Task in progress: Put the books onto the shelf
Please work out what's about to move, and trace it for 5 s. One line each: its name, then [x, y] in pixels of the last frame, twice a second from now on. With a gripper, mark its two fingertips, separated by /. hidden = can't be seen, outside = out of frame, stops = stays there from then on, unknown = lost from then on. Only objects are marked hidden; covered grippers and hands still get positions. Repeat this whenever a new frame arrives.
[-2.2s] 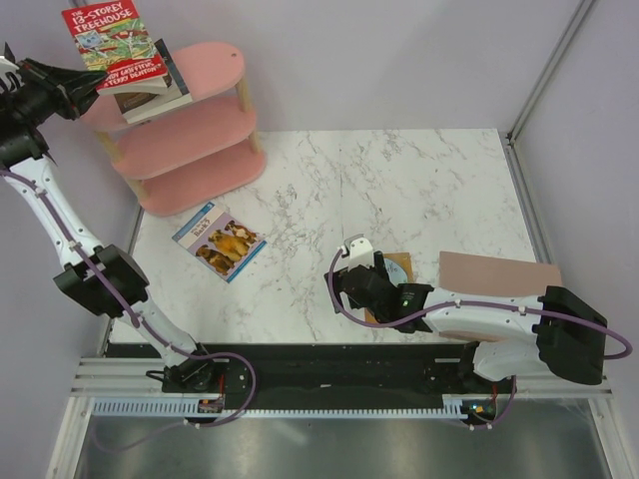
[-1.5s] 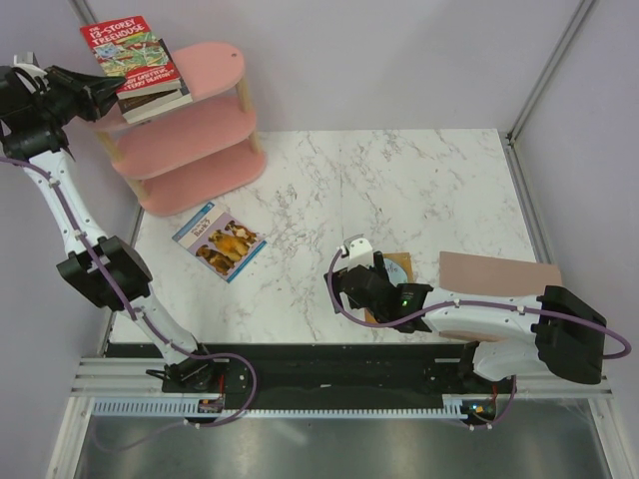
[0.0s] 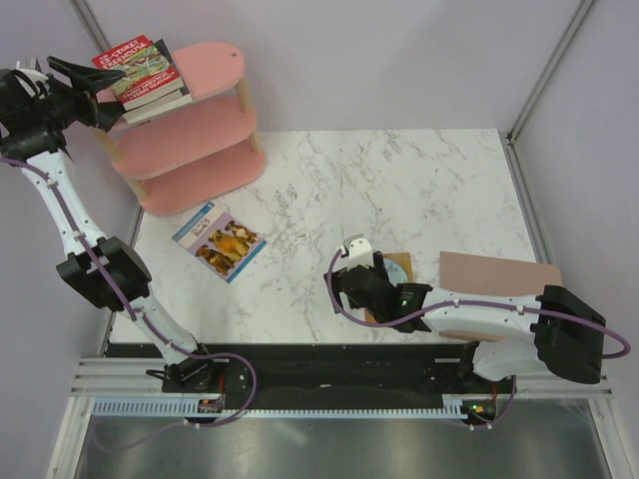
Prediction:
purple book with dogs: [219, 242] [219, 242] [219, 242] [219, 242] [219, 242] [219, 240] [221, 237] [222, 237] [267, 210] [282, 161] [284, 155]
robot's left gripper: [127, 101]/[121, 73] [116, 100]/[110, 65] [87, 99]/[91, 62] [182, 174]/[195, 162] [206, 246]/[206, 246] [210, 270]/[210, 270] [211, 270]/[211, 270] [213, 270]/[213, 270] [215, 245]/[244, 232] [248, 244]/[261, 229] [264, 219]/[272, 210]
robot's right gripper: [333, 291]/[363, 277] [333, 291]/[363, 277] [333, 291]/[363, 277] [304, 278]/[333, 262] [274, 248]/[298, 244] [250, 236]/[270, 238] [247, 246]/[259, 248] [247, 249]/[247, 249] [286, 233]/[286, 233] [306, 186]/[306, 186] [308, 188]/[308, 188]

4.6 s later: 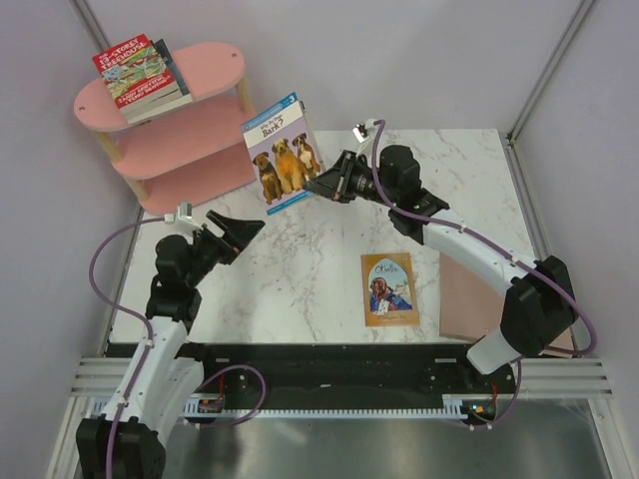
purple book with dogs: [284, 153] [284, 155] [275, 155] [275, 166] [236, 159] [227, 143] [223, 130] [220, 124] [215, 119] [213, 122] [211, 127]
robot's left gripper: [251, 236]/[262, 222] [268, 219]/[276, 210] [270, 205]/[270, 205] [267, 209]/[267, 209] [229, 193]/[229, 193] [220, 166]/[220, 166] [211, 145]/[211, 145] [211, 149]/[211, 149] [205, 135]/[205, 135] [202, 135]/[201, 126] [201, 155]/[202, 139]
robot's right gripper: [306, 185]/[306, 185] [307, 189]/[307, 189] [303, 192]/[304, 192] [303, 204]/[323, 205] [322, 237]/[344, 235] [333, 266]/[356, 264] [339, 288]/[362, 286] stops

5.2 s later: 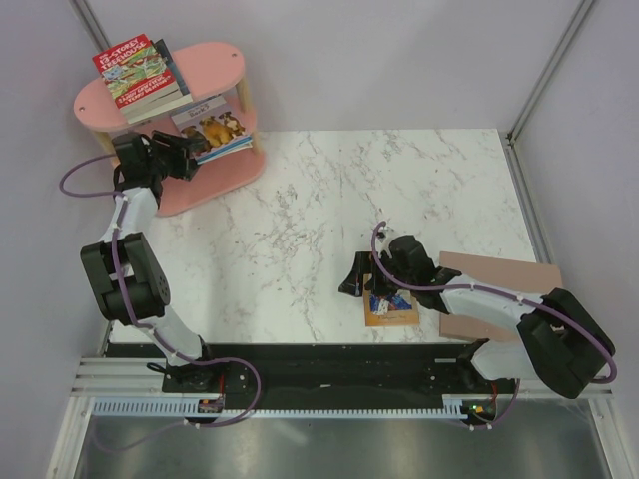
robot's left gripper: [203, 158]/[204, 141] [198, 172]/[202, 153] [190, 189]/[202, 168] [315, 255]/[315, 255] [383, 282]/[383, 282] [372, 290]/[372, 290] [374, 290]/[374, 290] [373, 290]/[373, 290] [365, 288]/[365, 288] stops
robot's right gripper: [340, 289]/[363, 287] [340, 289]/[363, 287] [353, 280]/[379, 278] [401, 273]/[433, 280] [401, 292]/[430, 301] [382, 283]/[407, 291] [378, 271]/[400, 276] [380, 268]/[402, 276] [399, 266]/[425, 273] [394, 284]/[421, 293] [378, 283]/[400, 290]

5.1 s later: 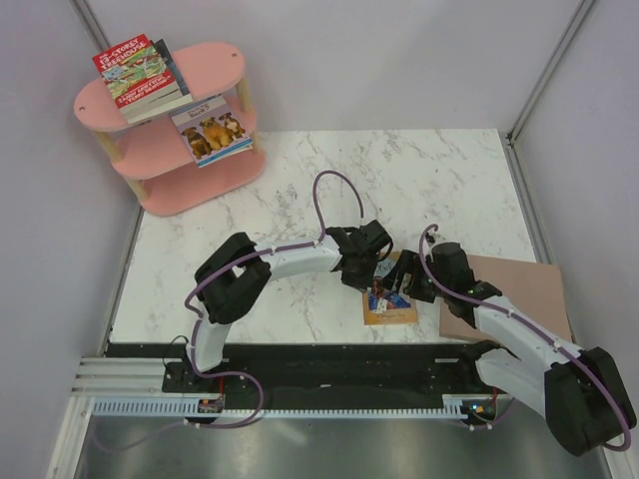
orange Othello book: [388, 287] [389, 287] [384, 284] [379, 282] [372, 268] [365, 243] [365, 231] [326, 198] [277, 170] [258, 159] [239, 139]
robot's left gripper: [365, 290]/[365, 290] [366, 290]/[366, 290] [361, 291]/[361, 291] [361, 291]/[361, 291] [332, 280]/[359, 288] [321, 271]/[349, 270] [354, 255]/[358, 255] [329, 227]/[329, 227] [266, 199]/[266, 199] [251, 191]/[251, 191] [235, 167]/[235, 167]
robot's right gripper: [380, 283]/[403, 289] [395, 285]/[421, 293] [376, 271]/[398, 277] [375, 278]/[384, 280] [377, 279]/[377, 279] [369, 244]/[369, 244] [366, 232]/[366, 232] [382, 223]/[389, 225] [396, 241]/[405, 244] [394, 249]/[404, 251] [392, 250]/[402, 253]

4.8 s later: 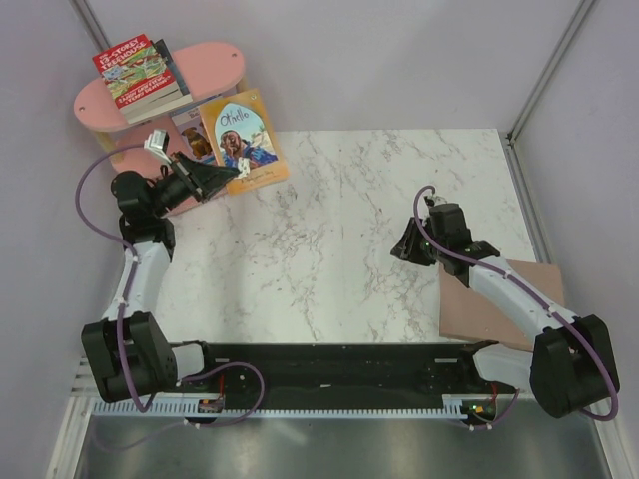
orange Othello book: [243, 141] [233, 137] [224, 133] [215, 130] [209, 121] [205, 123] [203, 124] [203, 129] [203, 136] stops
robot's left gripper: [238, 170]/[238, 170] [239, 178]/[239, 178] [227, 164]/[227, 164] [210, 149]/[210, 149] [203, 135]/[203, 135] [204, 139]/[204, 139] [204, 140]/[204, 137] [202, 148]/[204, 136] [198, 161]/[203, 149] [191, 175]/[196, 163] [195, 181]/[200, 171]
robot's right gripper: [393, 251]/[402, 254] [392, 252]/[402, 254] [391, 255]/[401, 257] [391, 256]/[401, 258] [390, 262]/[400, 265] [391, 266]/[401, 268] [391, 269]/[402, 271] [392, 273]/[402, 275] [392, 275]/[402, 278] stops

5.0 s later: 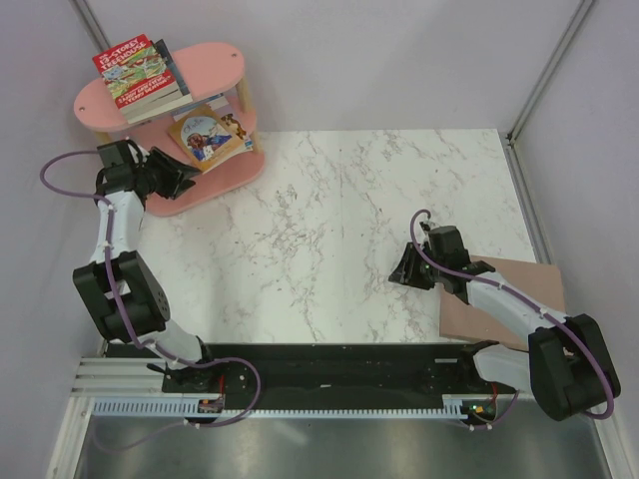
robot's left gripper: [195, 181]/[199, 171] [205, 174]/[207, 170] [207, 169]/[207, 169] [206, 171]/[207, 170] [206, 175]/[210, 168] [211, 168]/[212, 166] [210, 170]/[211, 167] [212, 178]/[215, 171] [210, 174]/[213, 167] [214, 167]/[216, 162] [215, 163]/[215, 163]
robot's right gripper: [390, 278]/[400, 280] [389, 280]/[399, 283] [388, 283]/[399, 285] [387, 285]/[398, 288] [387, 285]/[398, 288] stops

